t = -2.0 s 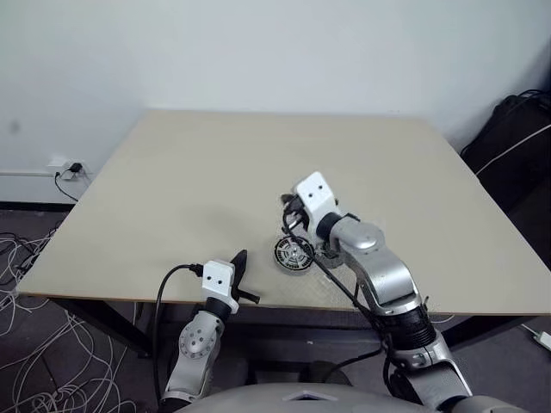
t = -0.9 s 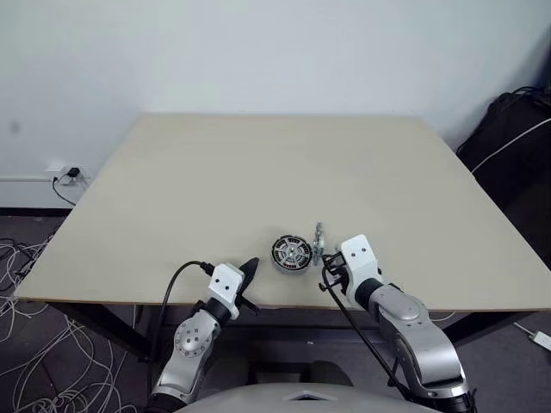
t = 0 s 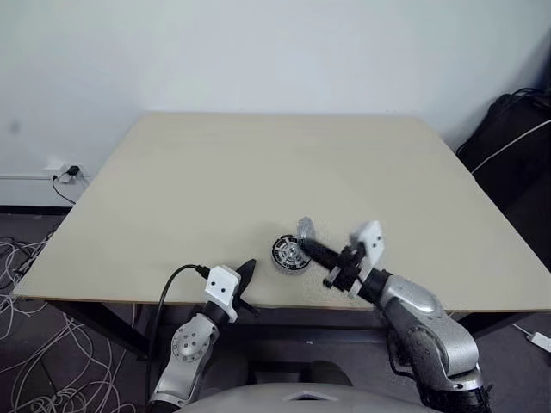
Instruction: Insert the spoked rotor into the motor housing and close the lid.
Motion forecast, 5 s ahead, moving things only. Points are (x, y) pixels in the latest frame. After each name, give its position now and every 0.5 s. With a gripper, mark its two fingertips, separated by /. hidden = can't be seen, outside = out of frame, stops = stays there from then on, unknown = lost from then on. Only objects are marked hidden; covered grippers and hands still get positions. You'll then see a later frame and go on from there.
right gripper: (298, 241)/(300, 238) (313, 231)/(317, 228) (297, 243)/(300, 241) (291, 248)/(295, 247) (283, 250)/(305, 234) (274, 253)/(300, 234) (274, 252)/(299, 234) (279, 253)/(301, 235) (282, 255)/(302, 237) stops

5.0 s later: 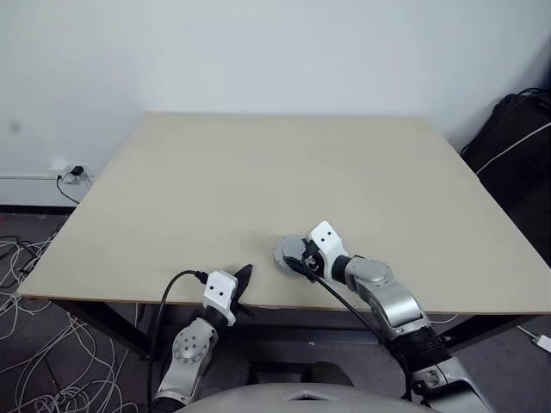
left gripper: (251, 264)/(253, 266) (259, 236)/(262, 238) (274, 217)/(276, 219) (283, 238)/(283, 241) (290, 243)/(290, 245) (297, 245)/(297, 247) (299, 245)/(299, 248) (299, 244)/(299, 247) (299, 244)/(299, 247) (296, 244)/(296, 247) (291, 244)/(291, 247)
right gripper: (283, 256)/(303, 239) (282, 256)/(302, 239) (281, 256)/(300, 238) (280, 256)/(300, 238) (280, 256)/(300, 238) (280, 257)/(300, 238) (289, 263)/(311, 246) (302, 253)/(331, 238) (297, 246)/(300, 259) (303, 246)/(307, 260) (294, 249)/(298, 261)

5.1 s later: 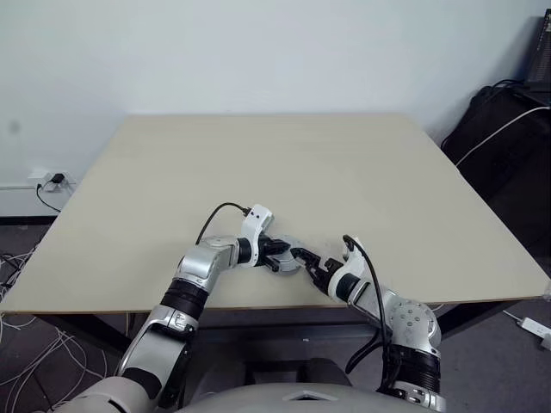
gray motor housing with hinged lid: (283, 255) (283, 255) (282, 254) (281, 253) (281, 253) (287, 252) (275, 225) (267, 238) (259, 253) (252, 252) (244, 243)
left gripper: (290, 244)/(290, 247) (282, 244)/(282, 247) (276, 241)/(276, 244) (273, 240)/(273, 243) (273, 240)/(273, 243) (238, 220)/(239, 223) (244, 243)/(246, 245) (248, 238)/(249, 250) (252, 237)/(252, 255) (250, 238)/(248, 254) (240, 230)/(239, 245)
right gripper: (291, 250)/(295, 262) (287, 248)/(297, 268) (282, 247)/(293, 268) (285, 251)/(291, 266) (287, 255)/(292, 267) (294, 254)/(299, 266) (285, 228)/(288, 242) (276, 241)/(281, 254) (268, 255)/(274, 267) (268, 256)/(274, 268) (276, 248)/(282, 259)

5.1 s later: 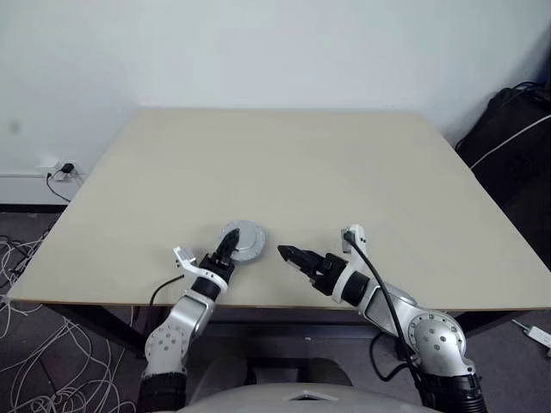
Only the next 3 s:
gray motor housing with hinged lid: (243, 241) (233, 214) (236, 213) (232, 218) (226, 223) (233, 222) (233, 222)
left gripper: (238, 228)/(238, 244) (229, 200)/(230, 214) (234, 196)/(235, 213) (233, 205)/(232, 223) (219, 237)/(224, 245) (185, 240)/(221, 243) (184, 244)/(220, 246)
right gripper: (278, 246)/(283, 257) (295, 258)/(326, 243) (303, 266)/(334, 252) (301, 266)/(332, 252) (307, 263)/(339, 252) (333, 257)/(369, 253) (342, 260)/(380, 258)

